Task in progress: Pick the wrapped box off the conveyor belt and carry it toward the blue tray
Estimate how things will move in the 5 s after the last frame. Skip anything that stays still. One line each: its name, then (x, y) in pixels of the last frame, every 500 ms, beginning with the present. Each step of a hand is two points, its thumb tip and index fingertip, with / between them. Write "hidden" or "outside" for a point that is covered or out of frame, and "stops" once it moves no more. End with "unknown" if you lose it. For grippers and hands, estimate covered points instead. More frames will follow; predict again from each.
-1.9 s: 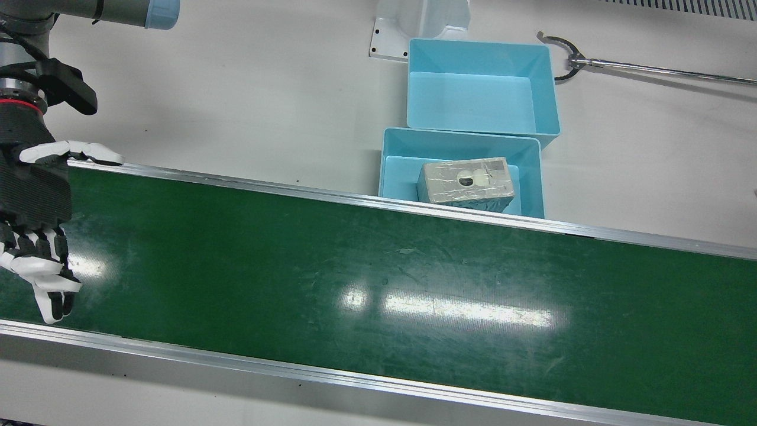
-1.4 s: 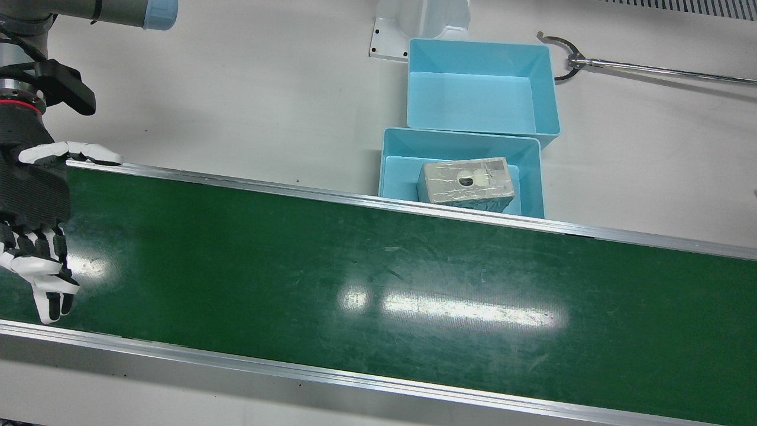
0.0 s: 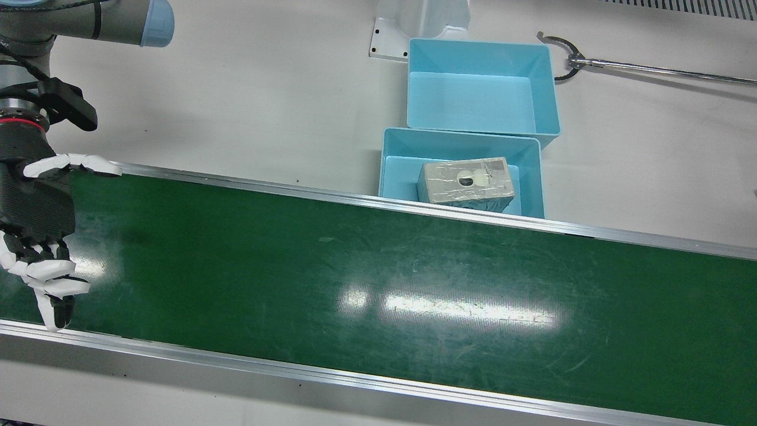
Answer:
white wrapped box: hidden hidden hidden hidden hidden (756, 317) (752, 323) (746, 331) (737, 328) (726, 322) (715, 316)
five-fingered robot hand: (121, 170)/(74, 266) (119, 168)/(73, 264) (118, 166)/(72, 262) (116, 165)/(71, 260) (118, 166)/(74, 257) (118, 165)/(74, 257) (118, 164)/(73, 257) (118, 162)/(73, 257) (119, 158)/(73, 255) (119, 152)/(73, 252) (119, 146)/(72, 249)

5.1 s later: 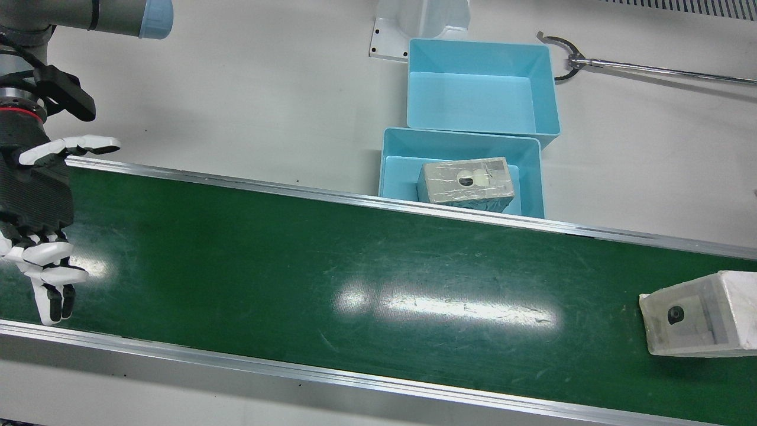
white wrapped box: (712, 315) (695, 312) (678, 309) (660, 306) (635, 302) (609, 299) (584, 295) (563, 292) (540, 289) (515, 285) (490, 281)
five-fingered robot hand: (119, 144)/(72, 248) (120, 146)/(73, 248) (120, 149)/(75, 247) (121, 151)/(76, 246) (121, 152)/(75, 248) (121, 153)/(74, 250) (123, 156)/(76, 251) (140, 170)/(94, 248) (176, 181)/(135, 257) (227, 191)/(193, 274) (278, 200)/(252, 291)

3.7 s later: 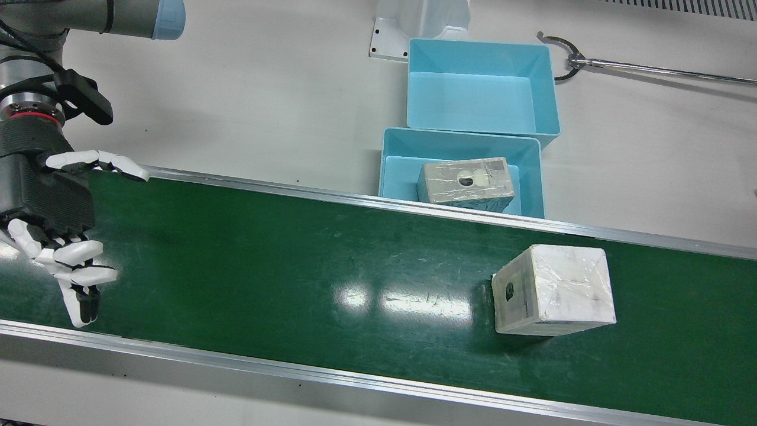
white wrapped box: (554, 291) (529, 287) (504, 284) (478, 279) (445, 274) (418, 270) (397, 268) (375, 265) (360, 252) (358, 222) (356, 192)
five-fingered robot hand: (148, 176)/(102, 247) (199, 186)/(161, 265) (250, 195)/(219, 282) (292, 202)/(269, 298) (301, 199)/(280, 309) (308, 205)/(289, 310) (316, 217)/(298, 303) (314, 208)/(296, 308) (314, 193)/(300, 297) (316, 168)/(316, 257) (318, 142)/(332, 218)

